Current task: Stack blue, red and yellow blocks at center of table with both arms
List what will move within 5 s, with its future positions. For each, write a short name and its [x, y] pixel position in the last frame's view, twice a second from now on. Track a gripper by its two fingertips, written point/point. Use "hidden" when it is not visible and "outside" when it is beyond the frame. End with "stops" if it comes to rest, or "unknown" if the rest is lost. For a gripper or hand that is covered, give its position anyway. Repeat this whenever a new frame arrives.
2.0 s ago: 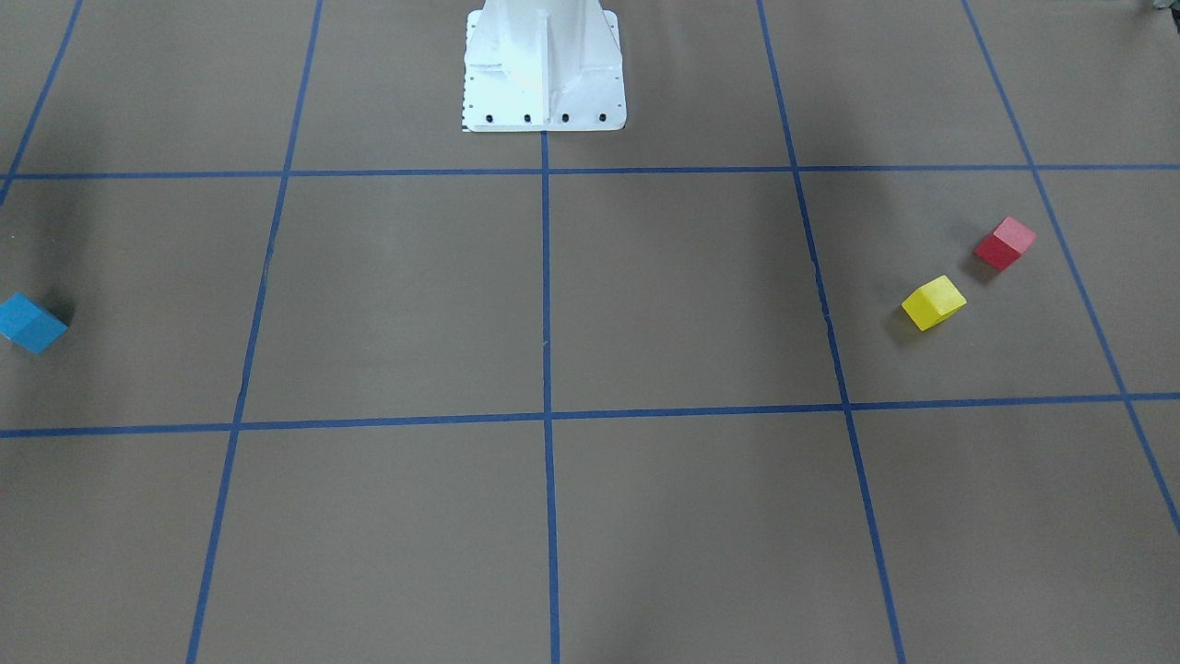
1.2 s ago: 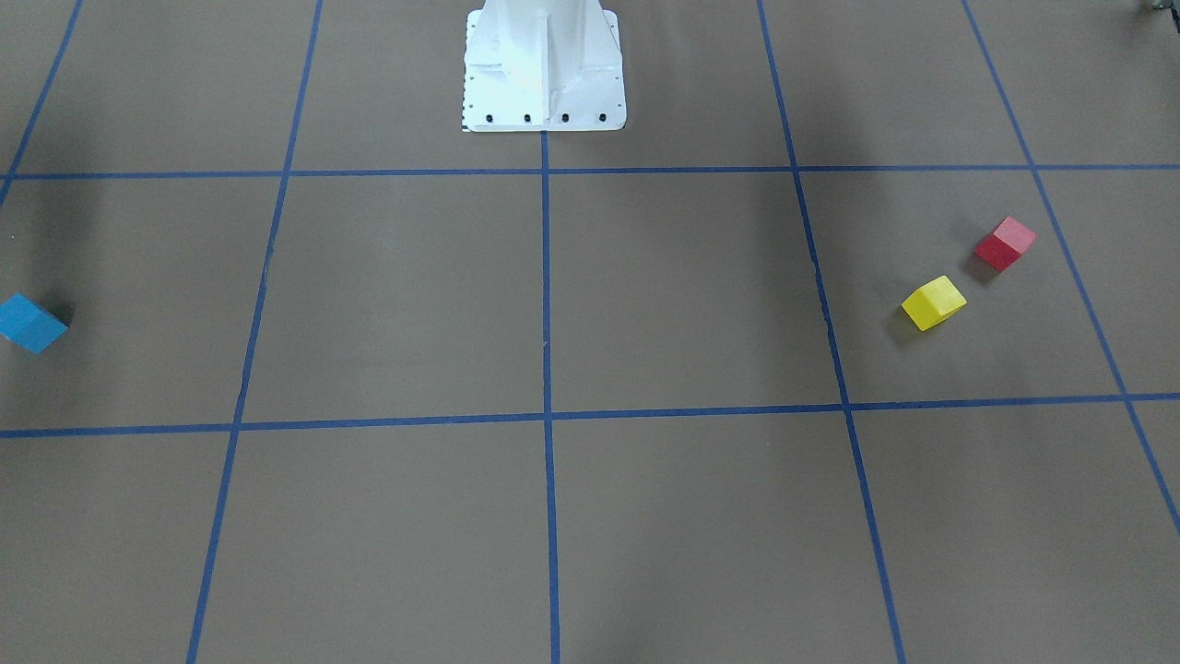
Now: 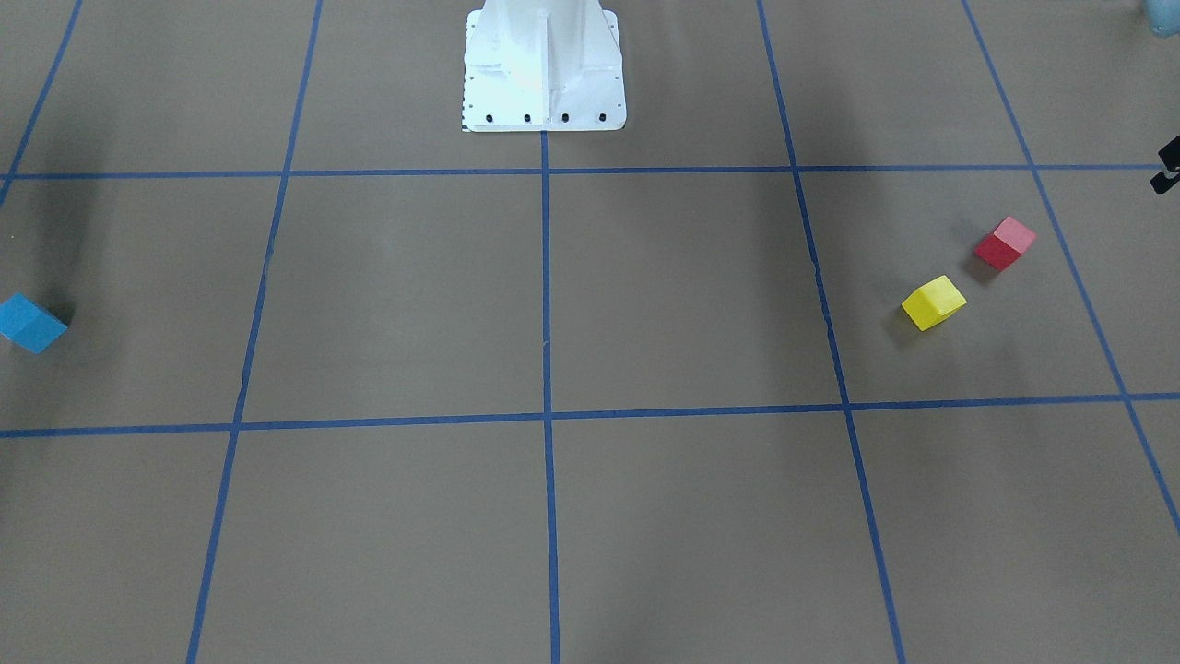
blue block: [31, 323] [31, 323] [31, 323] [31, 323] [31, 323] [31, 323] [59, 335] [94, 350] [142, 362] [349, 342] [472, 329]
robot's right gripper: outside [4, 320]/outside [28, 346]/outside [32, 350]/outside [28, 343]/outside [44, 340]/outside [49, 328]/[4, 306] [54, 329]/[25, 315] [166, 362]/[130, 348] [374, 339]/[333, 334] [543, 324]/[503, 319]

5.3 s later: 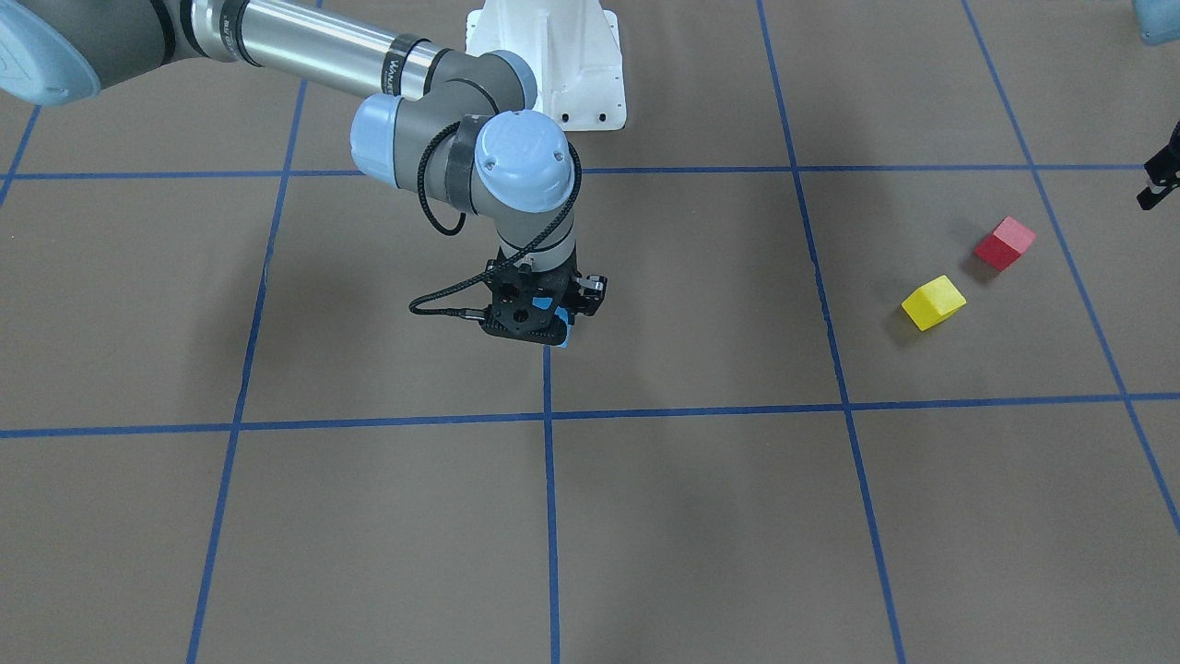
robot's left gripper: outside/[1147, 203] outside/[1147, 203] outside/[1147, 203] outside/[1147, 203] outside/[1146, 204] [1165, 220]/[1098, 226] [1116, 246]/[1058, 254] [1075, 232]/[1030, 255] [1062, 223]/[1023, 251] [1047, 223]/[1007, 249] [1042, 226]/[1002, 251]
robot's right gripper: [570, 319]/[532, 313] [565, 315]/[529, 309] [564, 313]/[528, 308] [567, 310]/[531, 307] [568, 309]/[531, 306] [563, 298]/[499, 296] [495, 299]/[429, 298] [477, 299]/[412, 297] stops

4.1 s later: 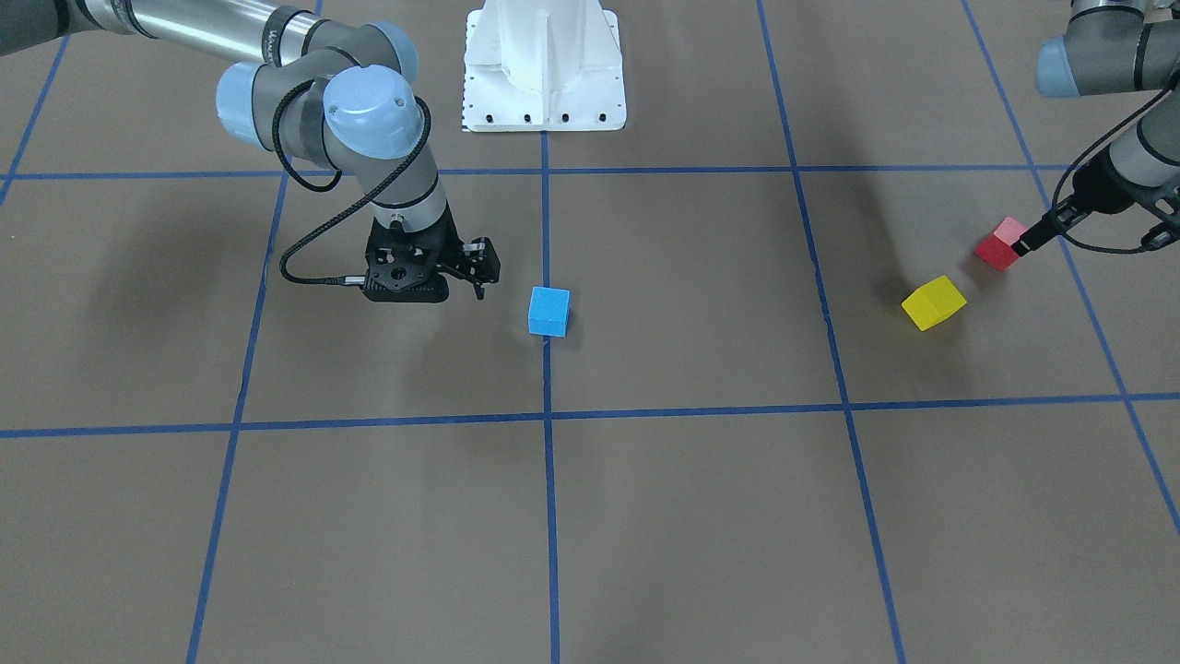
red block: [1005, 243] [1005, 243] [1005, 243] [1005, 243] [880, 262] [754, 281] [628, 300] [565, 311] [551, 306] [548, 300] [546, 294]
robot's left gripper: [1058, 223]/[1019, 250] [1047, 224]/[1007, 250] [1039, 226]/[999, 251] [1023, 229]/[988, 249] [967, 214]/[942, 223] [845, 233]/[813, 233] [649, 293]/[608, 290] [582, 308]/[543, 302] [571, 305]/[533, 300] [570, 295]/[532, 292] [566, 289]/[529, 286]
robot's right gripper: [479, 295]/[414, 294] [481, 294]/[415, 294] [480, 294]/[415, 293] [472, 294]/[406, 293] [436, 298]/[368, 295] [346, 317]/[274, 315] [225, 335]/[149, 333] [180, 337]/[104, 332] stops

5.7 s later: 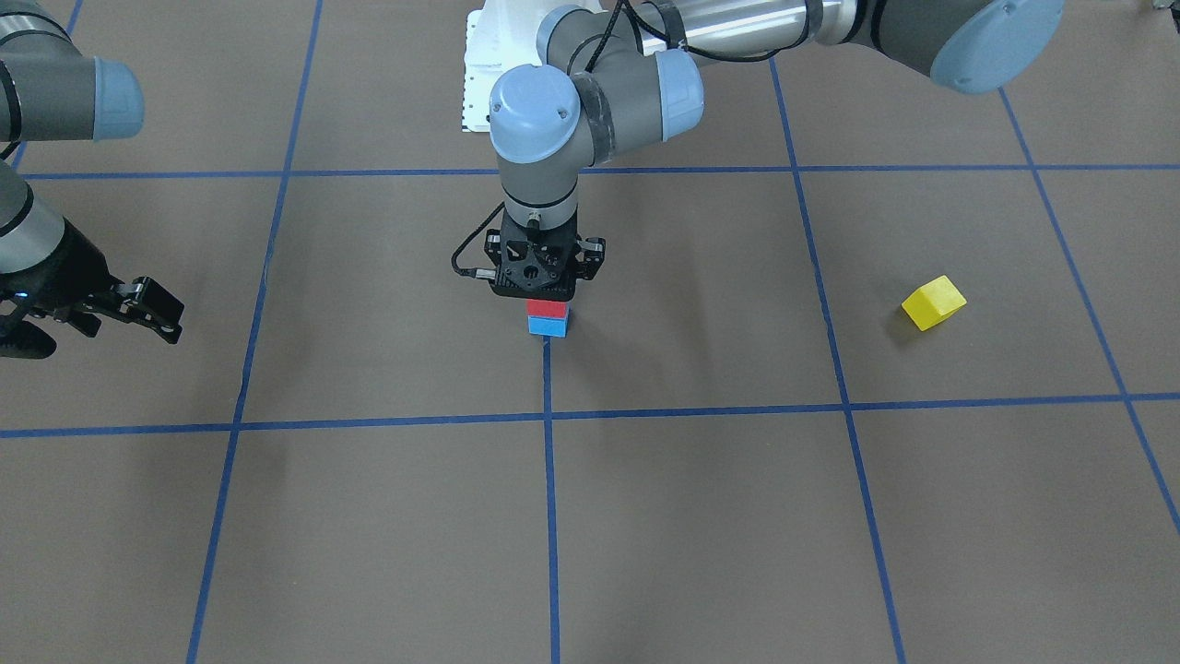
yellow block: [933, 303] [933, 303] [933, 303] [933, 303] [933, 303] [933, 303] [933, 303] [933, 303] [864, 294] [754, 281] [644, 267]
robot's left gripper: [567, 289]/[530, 286] [570, 290]/[532, 287] [579, 289]/[524, 285] [581, 278]/[513, 271] [721, 232]/[647, 221] [941, 252]/[871, 248] [976, 293]/[922, 309] [976, 301]/[926, 321] [959, 306]/[920, 324] [878, 290]/[850, 304] [686, 266]/[647, 272]

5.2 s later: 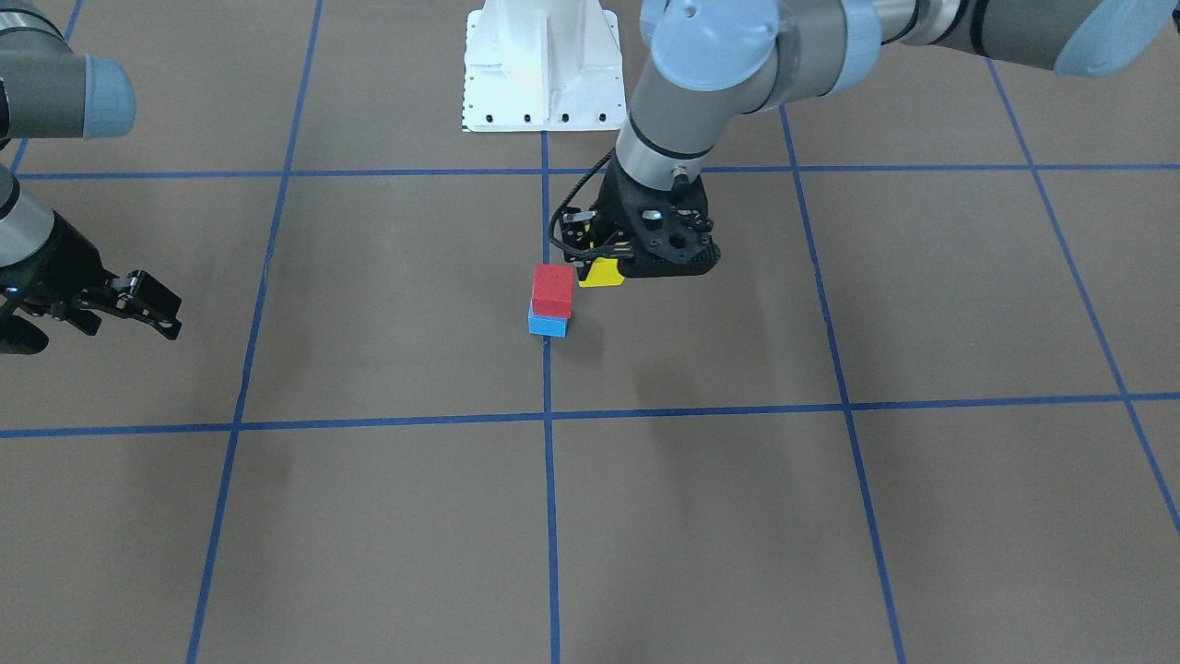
yellow block: [603, 262] [584, 267] [565, 273] [551, 277] hidden hidden hidden hidden [553, 275] stops
robot's left gripper: [629, 274]/[587, 276] [572, 297]/[530, 299] [576, 298]/[534, 299] [568, 288]/[528, 289] [569, 285]/[529, 287] [572, 288]/[531, 289] [574, 291]/[534, 291] [574, 291]/[532, 292] [587, 285]/[515, 285] [658, 236]/[584, 233] [904, 251]/[831, 239]
robot's right gripper: [175, 333]/[100, 329] [174, 333]/[100, 329] [175, 333]/[100, 329] [175, 334]/[101, 329] [175, 334]/[100, 329] [175, 333]/[100, 329] [175, 333]/[100, 328] [175, 332]/[101, 328] [175, 332]/[101, 328] [144, 334]/[69, 330] outside

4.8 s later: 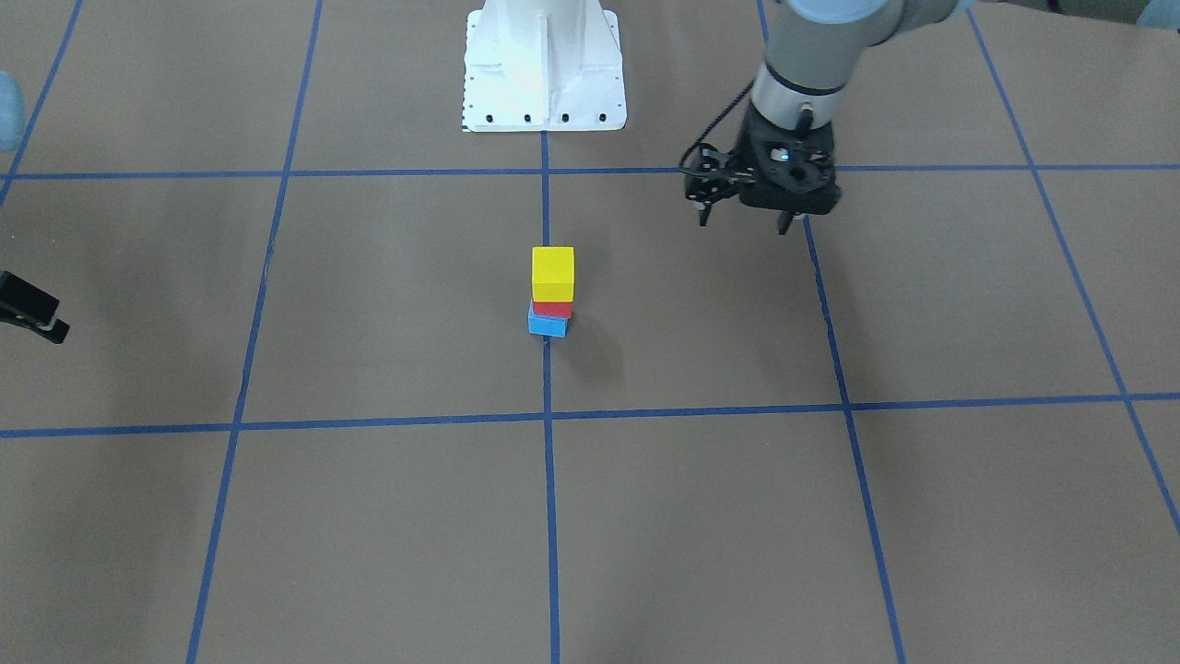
robot's left gripper: [776, 232]/[704, 223] [1060, 263]/[983, 248] outside/[1124, 250] outside/[1123, 243] outside/[1138, 234] outside/[1149, 227] outside/[1157, 233] stops
robot's right gripper: [61, 335]/outside outside outside outside outside outside outside outside outside stops

